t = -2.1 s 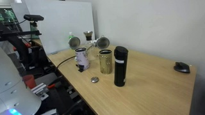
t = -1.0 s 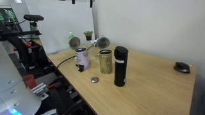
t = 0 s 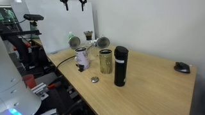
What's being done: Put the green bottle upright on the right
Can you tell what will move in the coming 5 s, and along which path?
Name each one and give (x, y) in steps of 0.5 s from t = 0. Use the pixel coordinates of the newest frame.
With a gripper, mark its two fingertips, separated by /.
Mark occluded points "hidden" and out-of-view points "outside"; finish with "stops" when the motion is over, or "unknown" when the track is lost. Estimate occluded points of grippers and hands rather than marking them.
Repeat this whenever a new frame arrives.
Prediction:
gripper: (82, 11)/(69, 11) (78, 16)/(66, 17) (77, 16)/(65, 17) (71, 23)/(60, 24) (73, 32)/(63, 34) (72, 37)/(62, 38) (72, 38)/(62, 38) (72, 44)/(61, 44) (72, 49)/(62, 49) (73, 48)/(63, 49) (77, 50)/(67, 51)

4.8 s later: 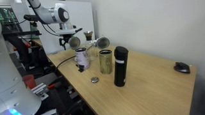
gripper: (76, 49)/(66, 50) (78, 52)/(68, 53) (79, 53)/(70, 54) (81, 53)/(72, 54) (81, 53)/(72, 55) (81, 53)/(72, 55) (80, 55)/(71, 57) (80, 56)/(71, 58) (76, 56)/(68, 57) (76, 56)/(68, 56) (78, 57)/(70, 57)

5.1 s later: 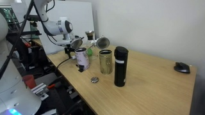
green tea bottle with white cap: (83, 54) (83, 53) (83, 52) (84, 51) (85, 42) (87, 33) (89, 24) (92, 16) (95, 8) (95, 5) (92, 6)
hinged lid of lilac tin: (77, 44) (78, 45) (79, 47) (80, 49) stops
gripper: (78, 58)/(71, 58) (77, 58)/(71, 58) (76, 59)/(73, 59) (76, 55)/(73, 55) (74, 49)/(70, 49) (79, 40)/(75, 41) (85, 31)/(82, 32) (88, 23)/(85, 25) (91, 15)/(88, 18) (87, 13)/(84, 16) (84, 12)/(80, 15)

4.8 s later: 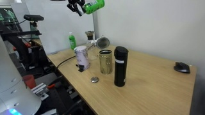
green tea bottle with white cap: (93, 6) (92, 6) (93, 4) hidden hidden (82, 7) (69, 22) (72, 34) (70, 39) (70, 40) (68, 42)
gripper: (85, 13)/(81, 16) (83, 12)/(80, 15) (84, 6)/(80, 10) outside outside outside (52, 4)/(42, 6) (64, 17)/(54, 16) (66, 23)/(56, 21) (66, 23)/(56, 21) (61, 20)/(50, 17)

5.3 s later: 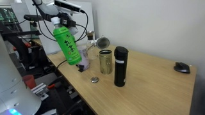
green tea bottle with white cap: (67, 43) (66, 50) (62, 53) (64, 55) (68, 60) (72, 66) (75, 70) (76, 74) (77, 77) (79, 78) (82, 77)
hinged lid of gold tin: (103, 43) (103, 43) (103, 43) (103, 43) (103, 43) (104, 44) (105, 45) (105, 47) (105, 50) (106, 49) (107, 49)
gripper: (60, 21)/(49, 18) (56, 27)/(46, 25) (51, 30)/(41, 27) (52, 32)/(43, 30) (53, 33)/(44, 31) (63, 43)/(55, 39) (70, 54)/(62, 49) (70, 58)/(63, 53) (73, 62)/(66, 57) (76, 64)/(68, 59) (76, 64)/(69, 59)

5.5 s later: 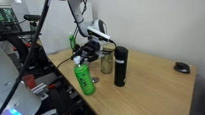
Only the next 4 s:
gripper: (79, 63)/(72, 59) (82, 63)/(75, 59) (86, 65)/(73, 59) (90, 64)/(74, 57) (89, 59)/(71, 52) (81, 49)/(62, 44) (73, 37)/(51, 33) (69, 29)/(46, 27) (68, 28)/(44, 27)

